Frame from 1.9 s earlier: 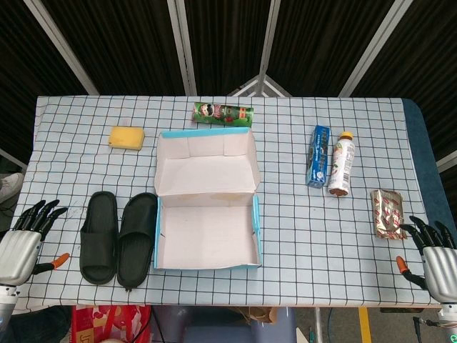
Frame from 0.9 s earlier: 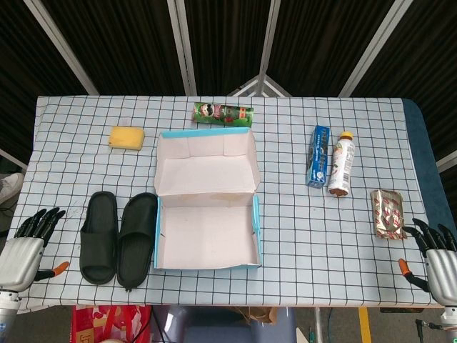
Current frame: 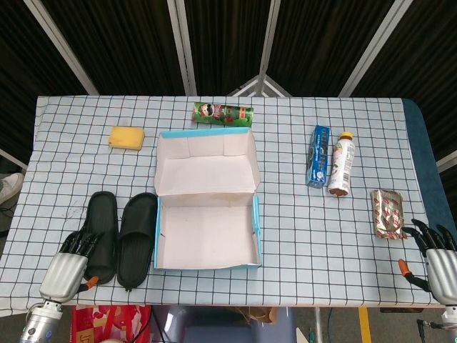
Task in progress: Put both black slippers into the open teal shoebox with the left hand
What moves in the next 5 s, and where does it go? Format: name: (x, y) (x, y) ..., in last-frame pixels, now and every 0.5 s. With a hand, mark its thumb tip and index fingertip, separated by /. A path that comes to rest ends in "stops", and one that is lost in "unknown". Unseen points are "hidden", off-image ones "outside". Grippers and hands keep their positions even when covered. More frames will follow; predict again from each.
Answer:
black slipper: (99, 238) (96, 236) (96, 235) (93, 235) (73, 208) (128, 172) (182, 200) (195, 206) (198, 210) (203, 213) (204, 215)
left robot hand: (97, 278)/(100, 235) (94, 271)/(96, 230) (96, 263)/(95, 223) (92, 263)/(90, 227) (74, 242)/(63, 210) (119, 213)/(135, 194) (150, 215)/(197, 210) (163, 214)/(212, 212) (167, 217)/(214, 217) (174, 219)/(219, 221) (176, 222)/(219, 223)
right robot hand: (400, 261)/(401, 229) (398, 259)/(400, 227) (395, 259)/(397, 227) (394, 259)/(395, 228) stops

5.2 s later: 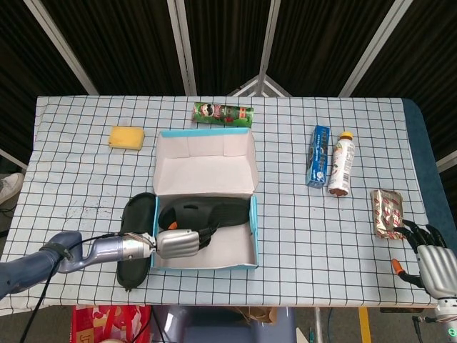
black slipper: (137, 240) (137, 240) (137, 240) (137, 240) (137, 240) (137, 240) (137, 240) (137, 241) (130, 240) (114, 227) (103, 194)
left robot hand: (176, 223)/(218, 224) (176, 220)/(220, 218) (176, 218)/(221, 216) (170, 224)/(209, 215) (133, 231)/(153, 198) (107, 234)/(117, 188) (125, 235)/(135, 192) (135, 236)/(140, 196) (129, 234)/(134, 195) (116, 223)/(121, 183) (106, 202)/(123, 160)

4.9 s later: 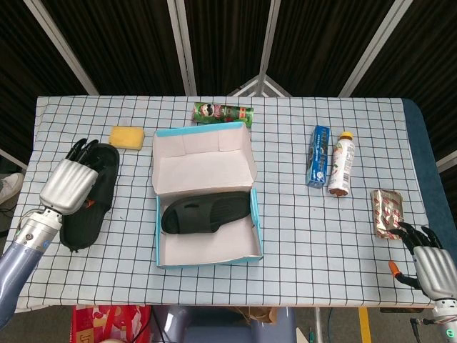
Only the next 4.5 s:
black slipper: (89, 196) (159, 187) (207, 219) (212, 228) (205, 239) stops
left robot hand: (93, 202)/(104, 159) (160, 200)/(197, 164) (211, 228)/(253, 205) (221, 232)/(257, 214) (218, 241)/(252, 226) (217, 242)/(248, 228) (215, 238)/(246, 225) (209, 232)/(241, 218) (185, 236)/(210, 217) (100, 241)/(108, 203)
right robot hand: (390, 262)/(388, 231) (393, 262)/(393, 230) stops

